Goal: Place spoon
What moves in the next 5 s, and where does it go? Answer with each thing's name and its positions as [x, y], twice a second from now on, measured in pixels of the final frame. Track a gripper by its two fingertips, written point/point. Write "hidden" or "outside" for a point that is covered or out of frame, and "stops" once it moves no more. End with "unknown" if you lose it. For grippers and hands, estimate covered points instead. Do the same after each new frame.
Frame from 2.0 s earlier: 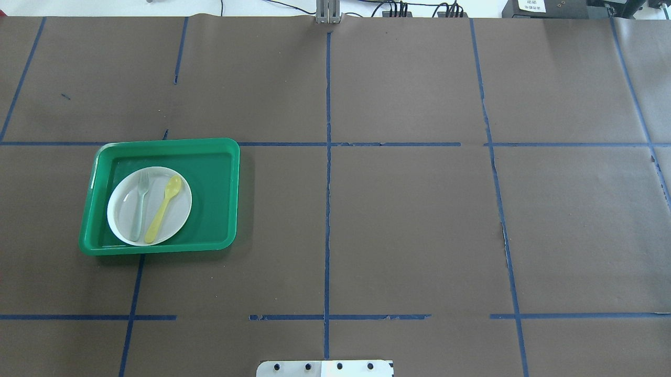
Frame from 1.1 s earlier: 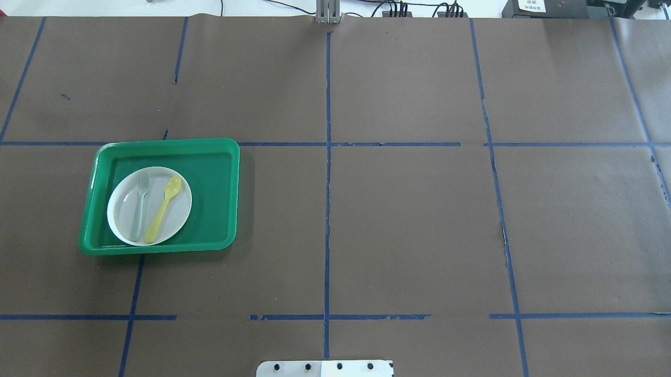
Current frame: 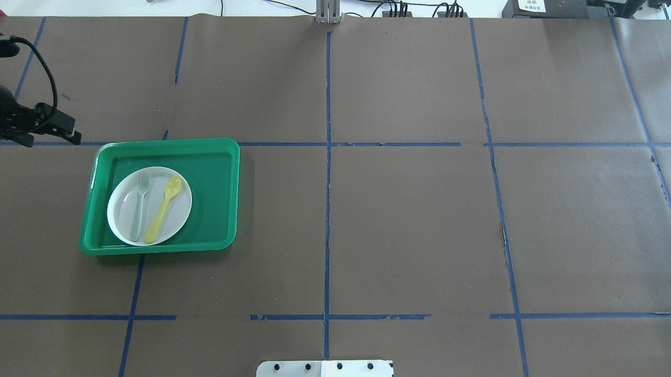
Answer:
robot's left gripper: [31, 142]/[75, 141] [87, 158]/[131, 160] [129, 174]/[169, 178] [144, 186]/[173, 189] [148, 191]/[176, 194] [153, 200]/[180, 204] [151, 204]/[179, 208] [152, 205]/[180, 208] [156, 205]/[178, 208] [162, 206]/[174, 208] [160, 208]/[166, 209]

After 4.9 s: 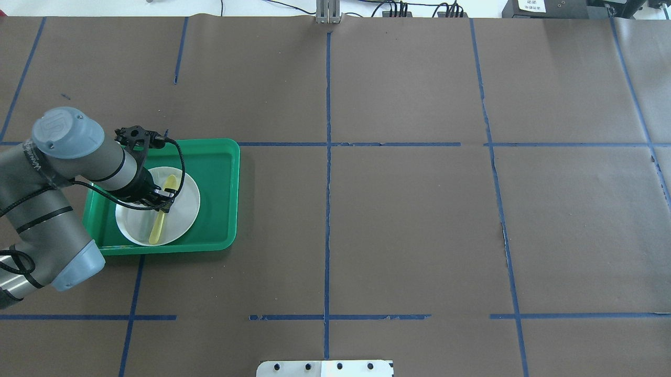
yellow plastic spoon: [164, 207] [177, 200] [190, 194] [205, 191] [212, 203] [213, 204] [210, 200] stops
robot's left gripper: [161, 208]/[167, 209] [156, 205]/[162, 206] [173, 199]/[180, 199] [203, 192]/[210, 191] [209, 203]/[215, 203] [210, 205]/[216, 204] [206, 201]/[212, 201] [199, 198]/[214, 197] [186, 193]/[224, 190] [171, 159]/[212, 154] [68, 83]/[114, 88]

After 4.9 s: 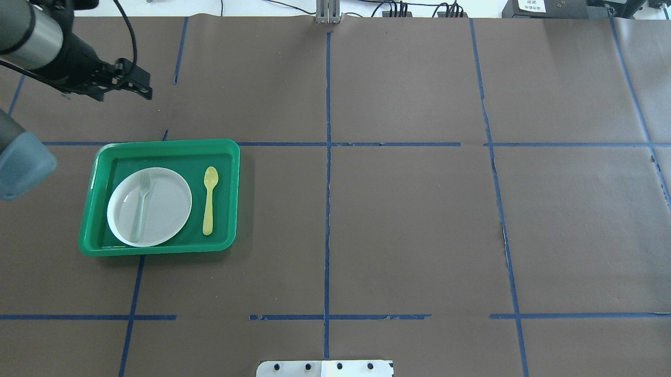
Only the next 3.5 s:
robot's left gripper: [102, 97]/[147, 97] outside/[2, 83] outside outside stops

